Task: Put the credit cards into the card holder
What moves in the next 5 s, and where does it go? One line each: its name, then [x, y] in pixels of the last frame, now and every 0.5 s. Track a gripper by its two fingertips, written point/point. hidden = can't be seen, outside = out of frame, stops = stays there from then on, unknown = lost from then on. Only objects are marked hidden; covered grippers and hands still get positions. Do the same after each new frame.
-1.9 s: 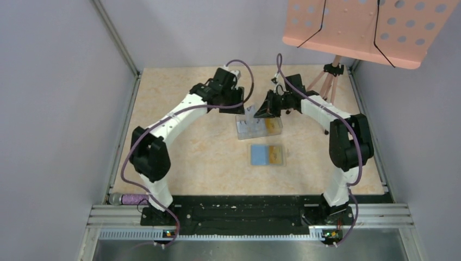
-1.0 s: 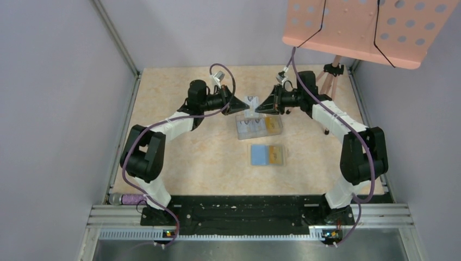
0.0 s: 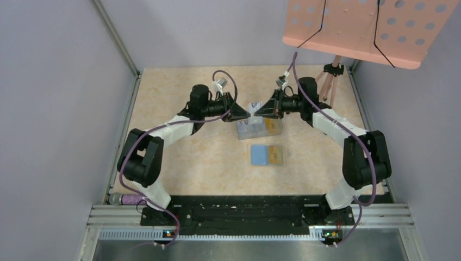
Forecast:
silver credit card: [255, 112] [265, 137] [272, 157] [271, 156] [270, 154] [269, 154] [269, 152] [268, 151] [268, 150] [271, 150] [274, 150]
robot's left gripper: [249, 116]/[250, 115] [246, 158]/[246, 158] [243, 163]/[243, 163] [245, 161]/[245, 161] [247, 159]/[247, 159] [247, 159]/[247, 159] stops
robot's right gripper: [255, 113]/[255, 113] [268, 144]/[268, 144] [273, 158]/[273, 158] [272, 155]/[272, 155] [270, 155]/[270, 155] [268, 155]/[268, 155] [268, 152]/[268, 152] [267, 152]/[267, 152] [265, 151]/[265, 151] [263, 153]/[269, 154] [264, 154]/[277, 154]

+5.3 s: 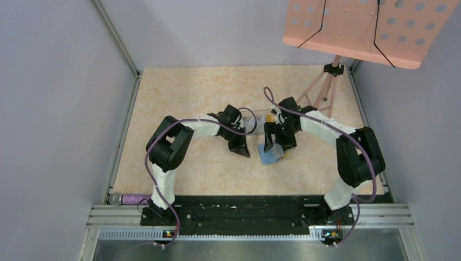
robot's right gripper: [265, 151]/[280, 151] [268, 151]/[284, 150] [268, 152]/[280, 151] [275, 147]/[288, 147] [272, 139]/[282, 141] [267, 138]/[276, 140] [264, 140]/[272, 140] [262, 138]/[271, 138] [260, 139]/[269, 139] stops

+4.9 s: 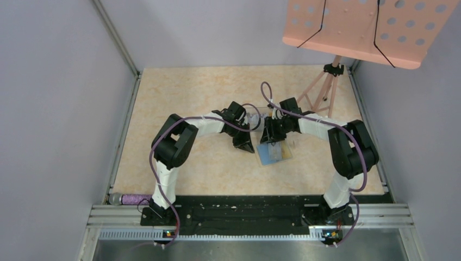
robot's right gripper: [261, 142]/[266, 142] [261, 140]/[268, 140] [264, 142]/[267, 142] [265, 135]/[274, 135] [276, 142]/[283, 144] [274, 144]/[281, 146] [272, 144]/[279, 146] [273, 141]/[280, 142] [264, 140]/[271, 140] stops

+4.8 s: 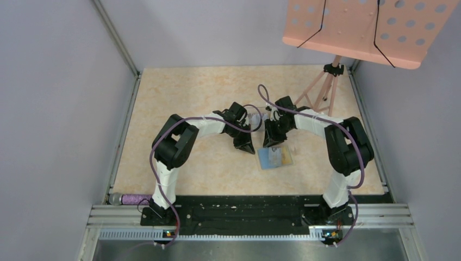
robot's right gripper: [264, 146]/[267, 146] [265, 142]/[270, 141] [268, 148]/[270, 148] [268, 148]/[271, 148] [268, 146]/[272, 146] [267, 147]/[271, 147] [266, 149]/[270, 149] [278, 145]/[284, 147] [277, 149]/[282, 151] stops

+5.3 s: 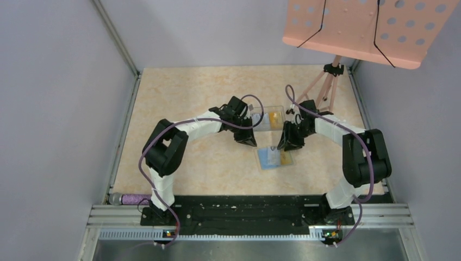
robot's left gripper: [256, 146]/[256, 145] [267, 154]/[267, 154] [265, 157]/[265, 157] [265, 157]/[265, 157] [265, 157]/[265, 157] [264, 157]/[264, 157] [264, 157]/[264, 157] [264, 157]/[264, 157] [264, 158]/[264, 158] [258, 155]/[260, 155] [256, 156]/[256, 156]
robot's right gripper: [279, 148]/[285, 150] [277, 153]/[283, 156] [274, 152]/[278, 156] [277, 152]/[278, 153] [276, 153]/[280, 156] [272, 153]/[276, 157] [274, 153]/[275, 154] [275, 153]/[278, 156] [271, 155]/[274, 158] [274, 155]/[274, 155] [277, 159]/[277, 159]

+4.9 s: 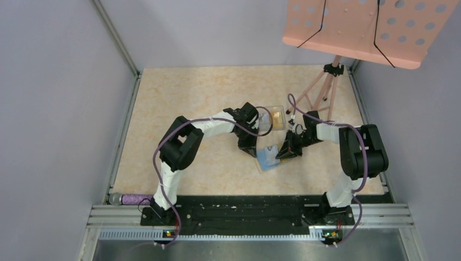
silver credit card: [272, 155] [273, 157] [269, 159] [268, 159] [263, 159] [259, 158] stops
open blue and yellow card holder: [275, 156] [275, 157] [275, 159] [275, 159] [270, 162] [266, 162] stops
robot's left gripper: [256, 156]/[256, 156] [256, 156]/[256, 156] [256, 156]/[256, 156] [257, 156]/[257, 156] [255, 153]/[255, 153] [247, 150]/[248, 150] [252, 151]/[255, 151] [252, 156]/[257, 155] [247, 155]/[253, 155] [248, 156]/[254, 156] [250, 151]/[256, 151]
robot's right gripper: [277, 158]/[277, 158] [278, 161]/[278, 161] [271, 162]/[272, 162] [272, 156]/[279, 158] [266, 163]/[268, 163] [258, 160]/[264, 162] [263, 161]/[263, 161] stops

